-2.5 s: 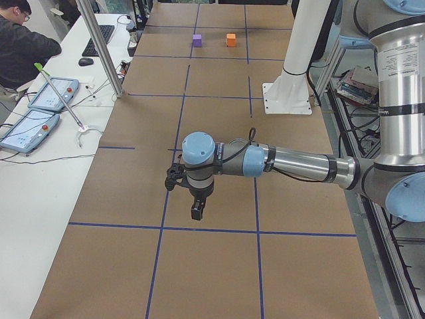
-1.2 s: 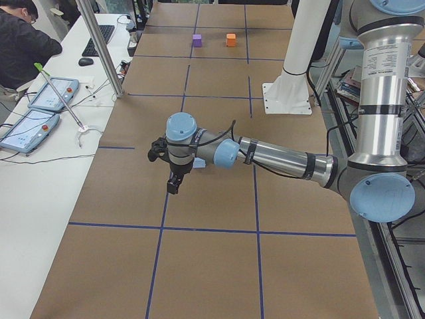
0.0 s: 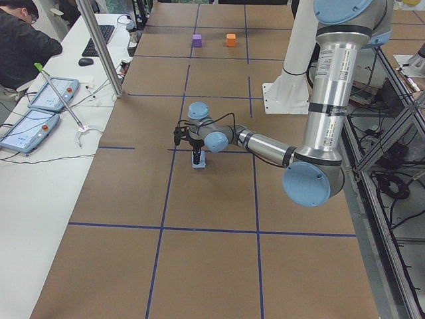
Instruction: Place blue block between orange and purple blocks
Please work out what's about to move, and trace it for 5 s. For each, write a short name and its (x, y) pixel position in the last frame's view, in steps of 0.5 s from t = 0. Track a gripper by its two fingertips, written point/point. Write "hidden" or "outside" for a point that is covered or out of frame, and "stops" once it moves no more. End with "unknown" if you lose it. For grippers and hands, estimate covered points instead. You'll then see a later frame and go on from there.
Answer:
light blue block: (199, 159) (198, 157) (198, 152) (197, 114) (204, 98) (207, 92) stops
robot's left gripper: (196, 163)/(197, 148) (197, 168)/(198, 154) (196, 158)/(197, 150) (195, 121)/(196, 115) (203, 98)/(204, 93) (208, 99)/(208, 92) (200, 95)/(201, 85) (188, 106)/(192, 95) (175, 141)/(182, 126) (176, 170)/(184, 153) (176, 172)/(184, 154)
robot's right gripper: (211, 0)/outside (211, 0)/outside (211, 0)/outside (211, 1)/outside (211, 1)/outside (212, 1)/outside (211, 1)/outside outside (198, 10)/(196, 5) (197, 33)/(197, 28) (203, 64)/(204, 57)

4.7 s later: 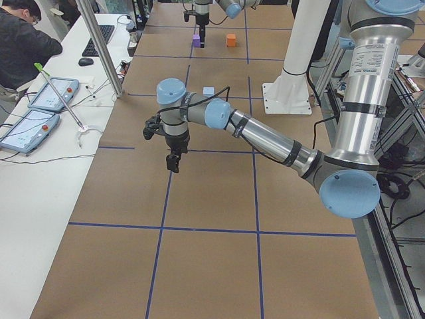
light blue block: (209, 94) (209, 94) (209, 94) (209, 94) (207, 92) (203, 85) (206, 70) (210, 52) (214, 39) stops
robot's right gripper: (201, 47)/(201, 40) (203, 75)/(204, 66) (204, 89)/(205, 79) (205, 97)/(207, 87) (207, 98)/(208, 89) (202, 90)/(203, 84) (199, 62)/(200, 57) (205, 44)/(204, 39) (213, 40)/(212, 36) (214, 40)/(212, 34) (209, 23)/(207, 17)

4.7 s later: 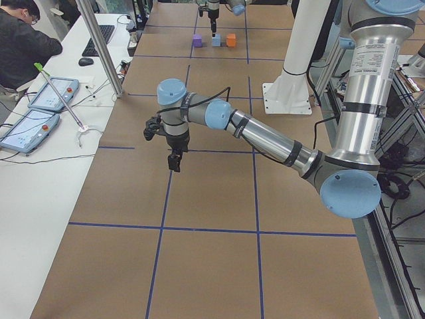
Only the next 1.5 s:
robot's left gripper: (177, 171)/(185, 153) (177, 179)/(185, 160) (181, 213)/(189, 191) (199, 226)/(205, 203)
robot's right gripper: (212, 35)/(210, 29) (209, 13)/(207, 7) outside outside

